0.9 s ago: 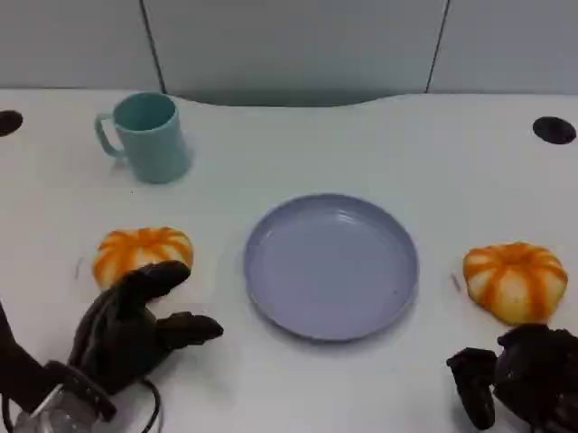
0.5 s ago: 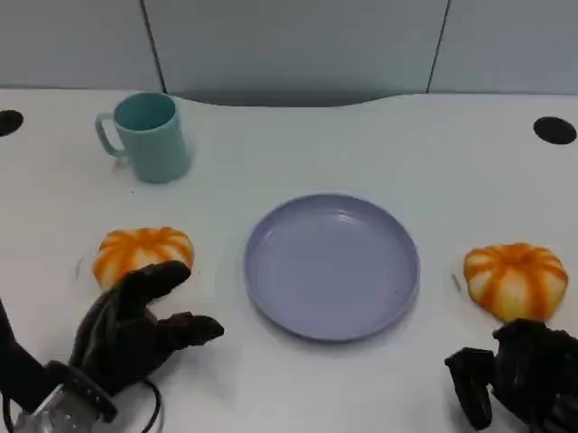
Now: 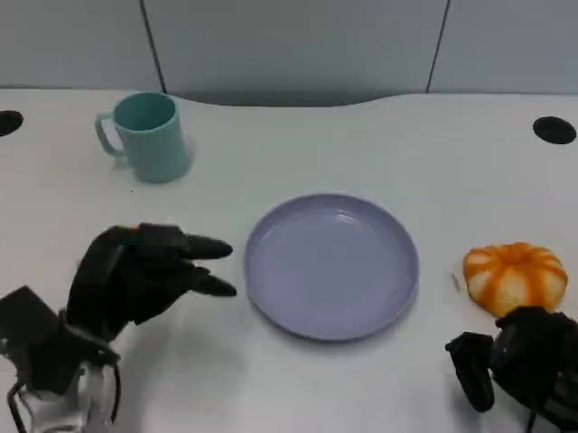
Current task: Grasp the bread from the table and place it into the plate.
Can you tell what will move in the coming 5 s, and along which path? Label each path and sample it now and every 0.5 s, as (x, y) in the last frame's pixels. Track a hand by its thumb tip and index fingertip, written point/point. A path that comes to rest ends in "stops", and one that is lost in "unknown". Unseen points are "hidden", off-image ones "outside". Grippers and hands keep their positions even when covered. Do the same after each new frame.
orange striped bread: hidden (144, 260) (152, 262) (160, 264) (185, 266) (227, 175) (300, 183) (311, 212) (322, 241) (325, 247) (326, 247)
left robot hand: (235, 292)/(231, 249) (210, 275)/(219, 182) (186, 281)/(193, 207) (163, 287)/(167, 233) (190, 284)/(191, 244) (212, 206)/(227, 155) (291, 227)/(299, 163) (284, 210)/(302, 155) (277, 193)/(306, 146) (246, 259)/(242, 208) (224, 310)/(194, 255)
right robot hand: (485, 409)/(499, 325) (480, 409)/(496, 327) (483, 414)/(500, 333) (485, 419)/(504, 339) (485, 421)/(503, 341) (480, 404)/(499, 330) (472, 402)/(497, 327) (465, 403)/(493, 328) (458, 403)/(489, 330) (466, 394)/(490, 319) (473, 388)/(491, 310)

